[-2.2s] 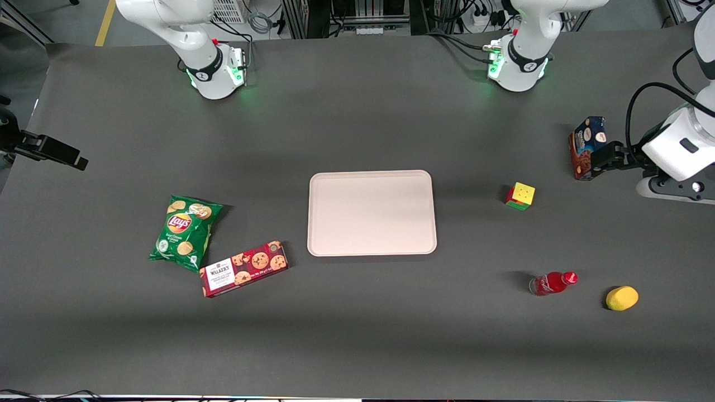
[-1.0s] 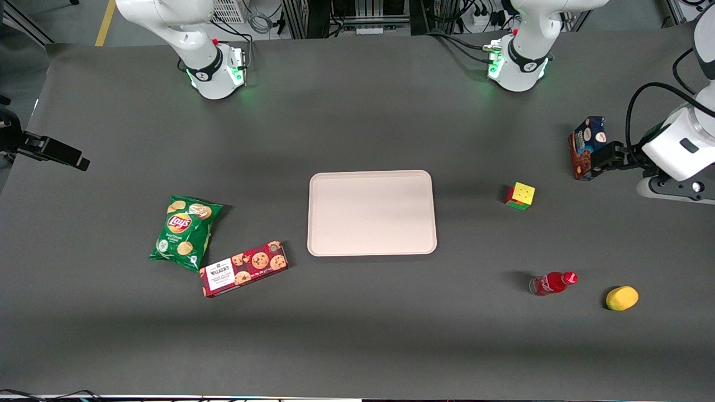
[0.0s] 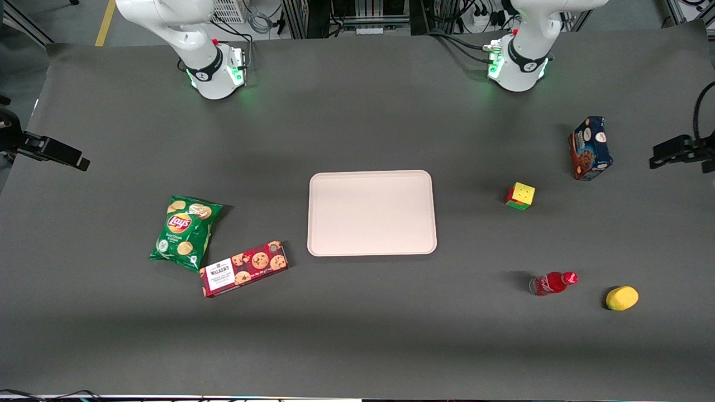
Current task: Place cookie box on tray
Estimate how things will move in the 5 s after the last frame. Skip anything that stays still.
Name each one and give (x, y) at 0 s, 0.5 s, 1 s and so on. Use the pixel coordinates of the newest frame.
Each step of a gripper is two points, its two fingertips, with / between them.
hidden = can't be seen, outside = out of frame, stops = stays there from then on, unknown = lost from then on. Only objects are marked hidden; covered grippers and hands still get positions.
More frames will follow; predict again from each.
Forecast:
right gripper: (650, 159)/(650, 169) (677, 132)/(677, 141) (646, 127)/(647, 136) (615, 133)/(616, 141) (613, 124)/(612, 133) (606, 123)/(605, 132) (586, 128)/(588, 138) (583, 133)/(589, 142) (584, 135)/(590, 142) (588, 135)/(594, 141) (598, 134)/(603, 140)

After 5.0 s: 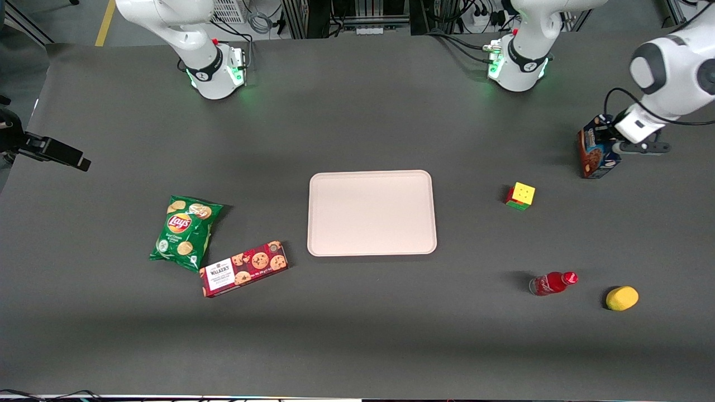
blue cookie box: (599, 146) (653, 138) (673, 122) (599, 126) (494, 123) (432, 145) (413, 172) (407, 187) (404, 196) stops
right gripper: (595, 134)/(601, 141) (650, 119)/(656, 128) (674, 101)/(680, 111) (597, 105)/(601, 114) (488, 105)/(497, 110) (424, 133)/(438, 134) (405, 163)/(420, 163) (399, 180)/(415, 180) (396, 189)/(411, 189) (394, 191)/(415, 191) (399, 185)/(423, 186)

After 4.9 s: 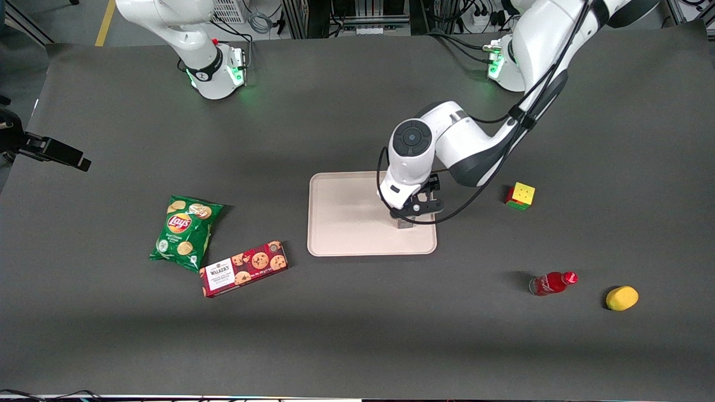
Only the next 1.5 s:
right gripper: (393, 189)/(418, 189) (426, 169)/(446, 171) (555, 132)/(558, 145) (584, 134)/(586, 145)

